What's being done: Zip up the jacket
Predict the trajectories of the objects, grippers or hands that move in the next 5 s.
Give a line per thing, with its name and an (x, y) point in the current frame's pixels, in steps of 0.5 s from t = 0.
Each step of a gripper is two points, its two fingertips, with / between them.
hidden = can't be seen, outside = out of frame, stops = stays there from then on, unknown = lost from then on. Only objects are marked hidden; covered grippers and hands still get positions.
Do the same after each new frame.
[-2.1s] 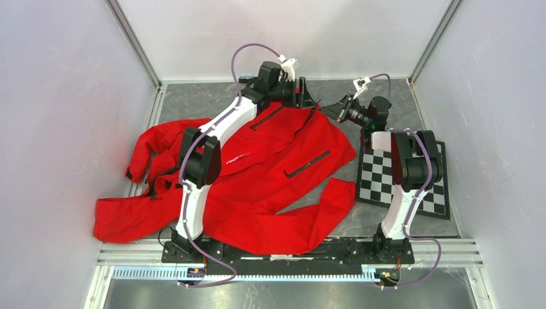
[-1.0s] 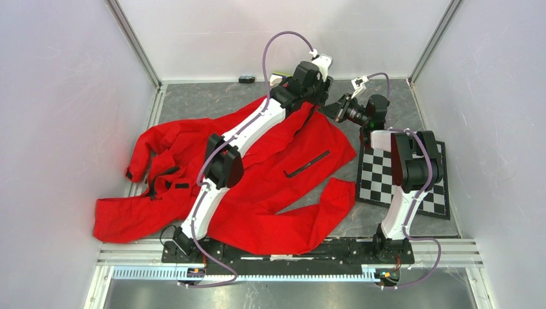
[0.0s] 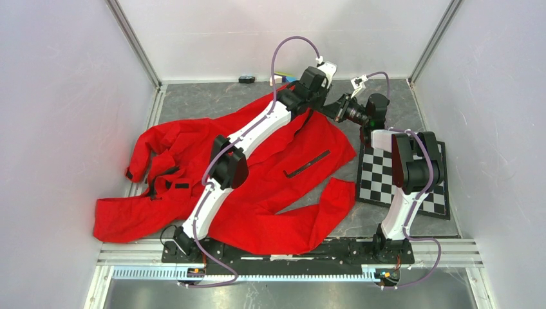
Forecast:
robot's left gripper: (316, 98)/(323, 102) (316, 100)/(321, 102) (317, 99)/(317, 99) (313, 96)/(313, 96) (312, 97)/(312, 97) (310, 99)/(310, 99) (303, 104)/(309, 105) (304, 87)/(323, 87) (307, 99)/(323, 102) (305, 99)/(316, 102) (300, 98)/(307, 100)

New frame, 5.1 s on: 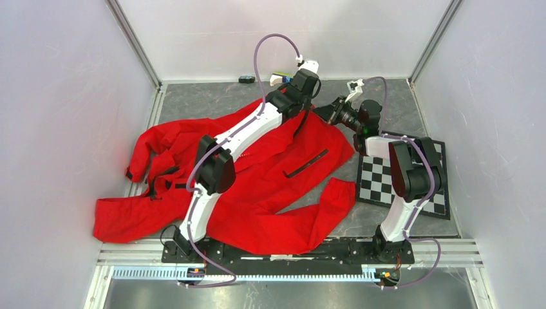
robot's left gripper: (299, 98)/(305, 99) (293, 110)/(304, 112) (304, 108)/(308, 108) (311, 108)/(315, 109) (306, 105)/(313, 108) (305, 107)/(312, 109) (305, 109)/(309, 111) (303, 109)/(307, 111) (303, 108)/(305, 109) (301, 107)/(304, 109) (296, 109)/(301, 112)

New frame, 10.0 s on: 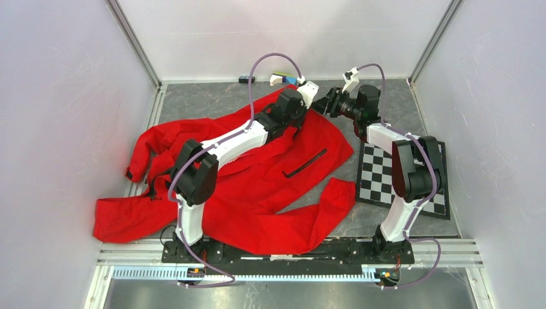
robot's left gripper: (301, 114)/(301, 114) (301, 114)/(301, 114) (301, 115)/(301, 115) (303, 116)/(303, 116) (307, 123)/(307, 123) (306, 117)/(306, 117) (294, 121)/(300, 117) (300, 117)/(302, 107) stops

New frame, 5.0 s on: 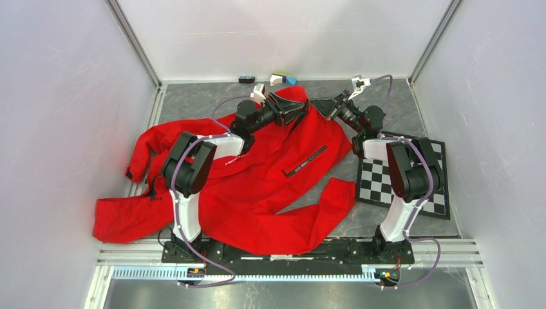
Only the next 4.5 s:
red jacket: (239, 174) (239, 174) (239, 174) (239, 174) (241, 173) (248, 170) (255, 165) (254, 164) (247, 167) (247, 167)
robot's left gripper: (303, 111)/(304, 104) (303, 110)/(303, 107) (305, 108)/(305, 108) (305, 117)/(305, 117) (307, 128)/(307, 128) (280, 144)/(280, 144) (216, 160)/(216, 160) (183, 168)/(183, 168) (153, 176)/(171, 160) (186, 116)/(211, 115)
robot's right gripper: (310, 99)/(310, 99) (310, 99)/(310, 99) (309, 100)/(309, 100) (311, 100)/(311, 100) (322, 101)/(322, 101) (341, 97)/(341, 97) (354, 93)/(354, 93) (352, 91)/(352, 91) (337, 93)/(353, 98) (342, 102)/(369, 93)

